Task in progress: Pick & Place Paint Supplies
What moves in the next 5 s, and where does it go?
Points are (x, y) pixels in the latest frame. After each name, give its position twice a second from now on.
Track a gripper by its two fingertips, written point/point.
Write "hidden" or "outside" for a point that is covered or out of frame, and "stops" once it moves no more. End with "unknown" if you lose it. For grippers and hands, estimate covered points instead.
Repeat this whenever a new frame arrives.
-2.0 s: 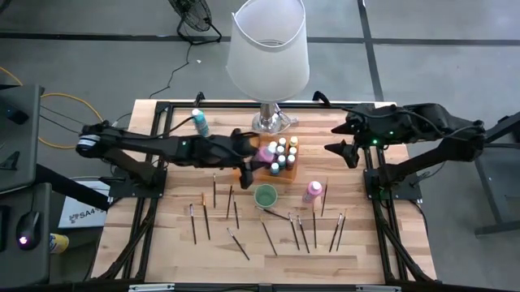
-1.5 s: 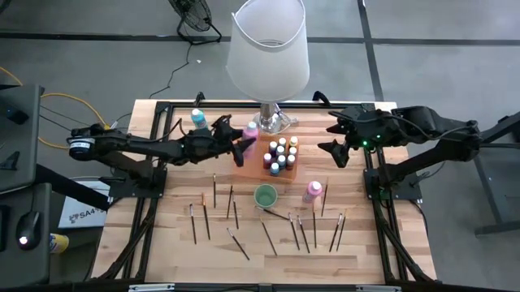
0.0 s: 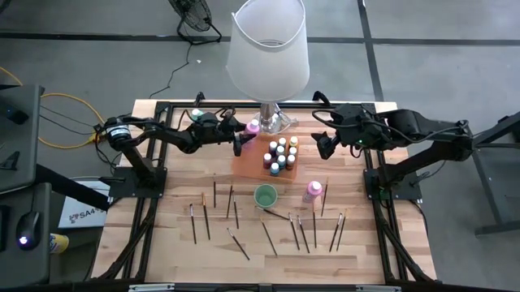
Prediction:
pink paint bottle: (250, 134) (252, 135) (253, 137) (254, 138) (254, 141) (253, 144) (253, 145) stops
robot's left gripper: (254, 127)/(256, 134) (255, 126)/(257, 133) (257, 130)/(260, 137) (256, 129)/(260, 137) (257, 131)/(261, 142) (256, 129)/(260, 141) (253, 132)/(255, 145) (241, 138)/(243, 152) (229, 142)/(231, 157) (225, 144)/(225, 161) (224, 147)/(223, 164)
robot's right gripper: (312, 135)/(324, 124) (312, 135)/(324, 124) (311, 135)/(324, 124) (312, 135)/(324, 124) (312, 136)/(324, 125) (311, 139)/(323, 128) (316, 147)/(327, 134) (324, 153)/(333, 140) (323, 156)/(335, 148) (311, 182)/(323, 174) (313, 186)/(327, 182)

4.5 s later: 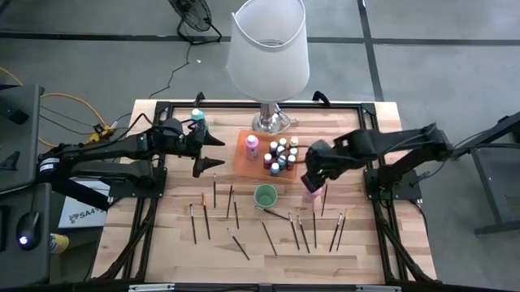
pink paint bottle: (312, 192) (312, 192) (312, 192) (312, 192) (312, 192) (312, 192) (312, 192) (310, 191) (307, 190) (304, 189) (296, 180)
robot's right gripper: (311, 182)/(323, 174) (313, 186)/(327, 182) (311, 186)/(326, 184) (312, 186)/(326, 184) (309, 189)/(323, 187) (309, 189)/(323, 187) (313, 189)/(323, 187) (311, 187)/(319, 186) (311, 188)/(317, 187) (307, 185)/(313, 183) (306, 171)/(310, 167)

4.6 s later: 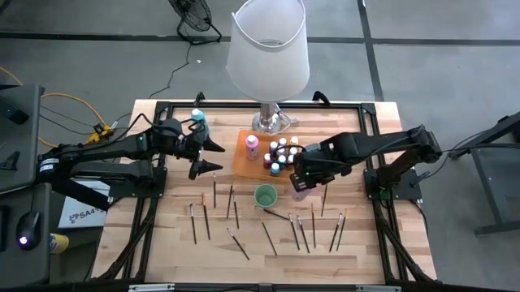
pink paint bottle: (304, 189) (294, 177) (284, 165) (273, 162) (266, 160) (265, 158) (265, 158) (260, 155) (248, 152) (247, 156) (250, 158)
robot's left gripper: (225, 151)/(223, 167) (228, 143)/(225, 158) (242, 144)/(238, 161) (259, 154)/(257, 173) (270, 151)/(272, 169) (273, 152)/(274, 166) (273, 154)/(274, 165) (267, 148)/(268, 160) (251, 141)/(254, 151) (250, 144)/(254, 154) (254, 149)/(258, 158)
robot's right gripper: (308, 183)/(314, 181) (305, 167)/(309, 163) (296, 159)/(298, 154) (283, 157)/(285, 152) (277, 158)/(278, 152) (275, 159)/(277, 153) (275, 160)/(276, 154) (293, 146)/(299, 133) (303, 139)/(311, 127) stops

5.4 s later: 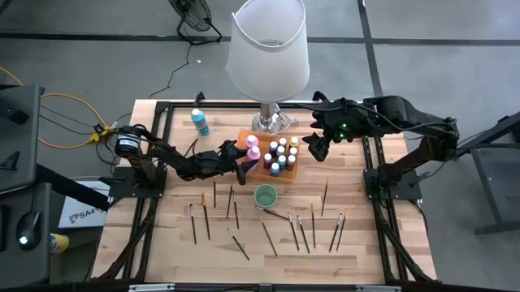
robot's left gripper: (255, 152)/(259, 160) (256, 155)/(260, 165) (257, 155)/(261, 171) (249, 148)/(254, 165) (221, 126)/(232, 140) (197, 102)/(213, 112) (185, 102)/(201, 107) (188, 108)/(204, 114) (189, 109)/(205, 114) stops
robot's right gripper: (303, 139)/(311, 127) (303, 140)/(311, 128) (303, 140)/(310, 128) (303, 141)/(310, 128) (313, 144)/(317, 129) (316, 160)/(317, 149) (316, 162)/(318, 154) (315, 170)/(315, 158) (324, 171)/(323, 159) stops

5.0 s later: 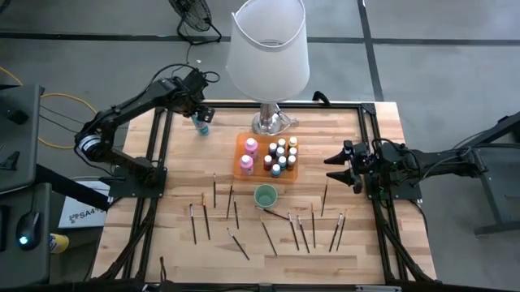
turquoise paint bottle: (200, 122) (200, 122) (200, 122) (200, 123) (202, 125) (214, 122) (213, 125) (209, 130) (203, 138) (211, 146) (225, 147)
robot's left gripper: (191, 111)/(202, 115) (188, 110)/(198, 114) (191, 110)/(201, 114) (192, 112)/(199, 115) (195, 113)/(200, 115) (206, 108)/(210, 112) (216, 111)/(220, 115) (207, 116)/(211, 120) (198, 125)/(202, 129) (204, 135)/(206, 141) (225, 138)/(224, 145)

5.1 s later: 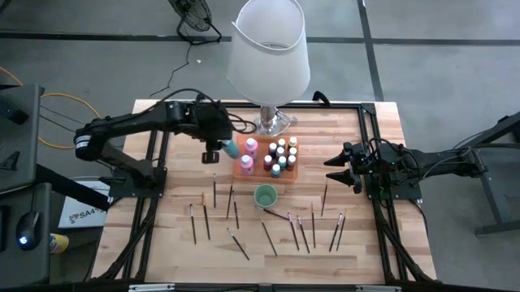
turquoise paint bottle: (227, 147) (232, 148) (237, 148) (242, 149) (245, 153) stops
robot's left gripper: (226, 137)/(226, 144) (237, 141)/(236, 147) (238, 142)/(237, 150) (235, 138)/(235, 147) (220, 130)/(223, 139) (210, 129)/(213, 138) (201, 145)/(202, 153) (202, 159)/(201, 167) stops
robot's right gripper: (326, 175)/(324, 164) (326, 175)/(324, 164) (326, 175)/(324, 164) (326, 175)/(324, 164) (325, 171)/(324, 166) (322, 168)/(323, 170) (322, 161)/(327, 163) (326, 174)/(339, 177) (326, 181)/(339, 183) (325, 175)/(337, 177) (323, 174)/(335, 175)

